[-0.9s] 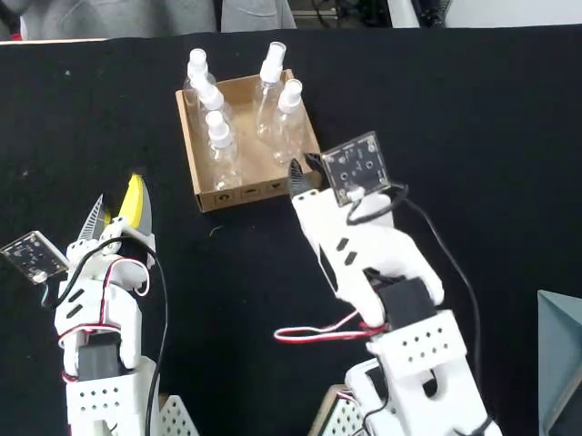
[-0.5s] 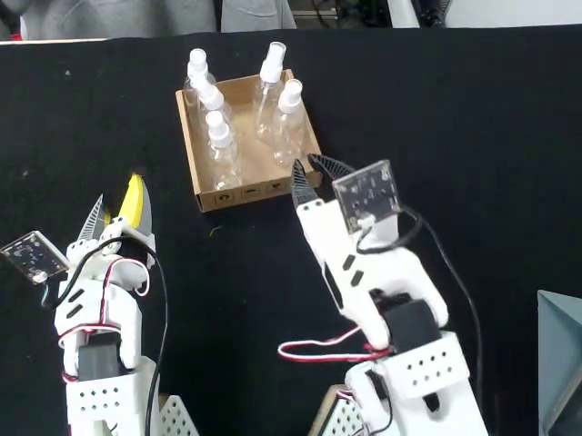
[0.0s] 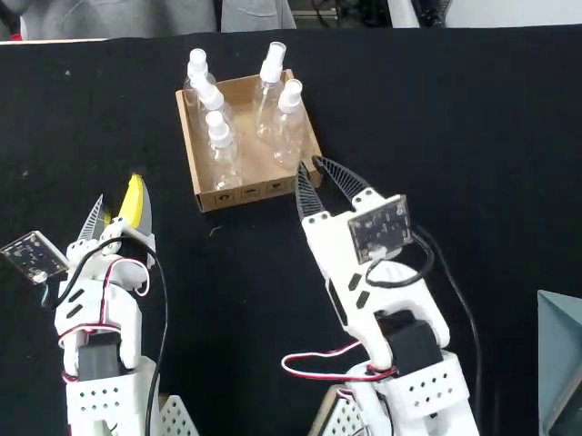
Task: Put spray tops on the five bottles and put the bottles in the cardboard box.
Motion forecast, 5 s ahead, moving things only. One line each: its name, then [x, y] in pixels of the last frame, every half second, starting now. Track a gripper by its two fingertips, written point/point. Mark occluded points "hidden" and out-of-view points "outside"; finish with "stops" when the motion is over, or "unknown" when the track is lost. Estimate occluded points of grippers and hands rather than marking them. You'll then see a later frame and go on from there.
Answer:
left gripper: [102, 193]/[135, 173] [102, 193]/[135, 173] [102, 193]/[135, 173] [100, 194]/[134, 174] [97, 194]/[131, 174] [97, 194]/[131, 174] [97, 194]/[131, 174] [98, 196]/[132, 175] [110, 201]/[144, 183] [142, 213]/[177, 202] [164, 234]/[199, 230]
right gripper: [301, 162]/[313, 156] [304, 161]/[316, 155] [306, 160]/[319, 155] [321, 159]/[335, 153] [345, 164]/[360, 159] [362, 180]/[377, 176] [378, 196]/[394, 193] [387, 208]/[403, 207] [376, 227]/[392, 227] [363, 262]/[378, 262] [364, 286]/[378, 286]

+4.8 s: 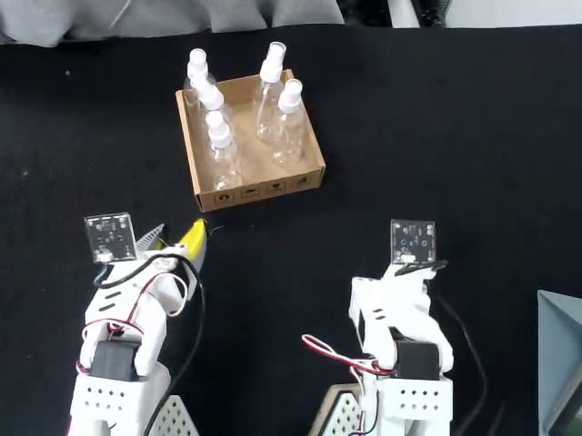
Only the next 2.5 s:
left gripper: [165, 224]/[201, 219] [162, 247]/[196, 245] [160, 271]/[191, 272] [160, 286]/[186, 290] [160, 292]/[184, 296] [160, 292]/[184, 297]
right gripper: [364, 282]/[378, 282] [365, 290]/[379, 290] [365, 298]/[379, 298] stops

